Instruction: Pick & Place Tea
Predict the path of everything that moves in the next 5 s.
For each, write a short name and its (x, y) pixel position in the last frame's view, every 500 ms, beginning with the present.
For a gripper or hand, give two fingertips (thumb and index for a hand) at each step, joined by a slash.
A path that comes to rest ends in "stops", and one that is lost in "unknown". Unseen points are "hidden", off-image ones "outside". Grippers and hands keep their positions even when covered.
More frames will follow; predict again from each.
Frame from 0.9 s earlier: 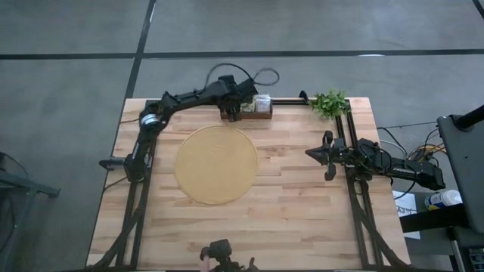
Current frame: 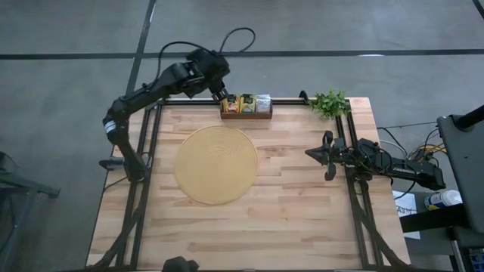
human hand: outside outside outside (203, 270)/(203, 258) (204, 267)/(205, 253) (206, 264)/(209, 247) (206, 262)/(210, 246) (206, 262)/(210, 245) (206, 261)/(211, 244) (206, 265)/(209, 250) outside
robot's left gripper: (210, 65)/(217, 76) (210, 72)/(215, 83) (222, 95)/(226, 105) (232, 95)/(235, 106) (235, 96)/(237, 106) (236, 93)/(238, 103) (236, 96)/(237, 106) (235, 99)/(237, 109) (235, 98)/(236, 108) (235, 96)/(237, 106) (234, 90)/(239, 101)

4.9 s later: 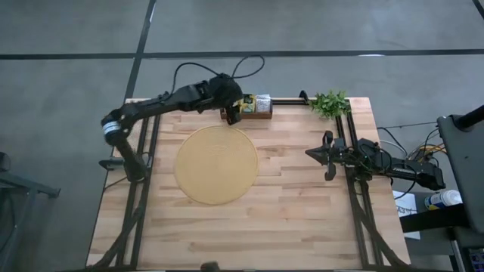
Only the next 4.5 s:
robot's left gripper: (235, 92)/(239, 102) (224, 86)/(232, 95) (231, 121)/(233, 132) (207, 133)/(207, 145) (194, 132)/(195, 143) (184, 130)/(186, 140) (189, 138)/(191, 147) (191, 143)/(192, 153) stops

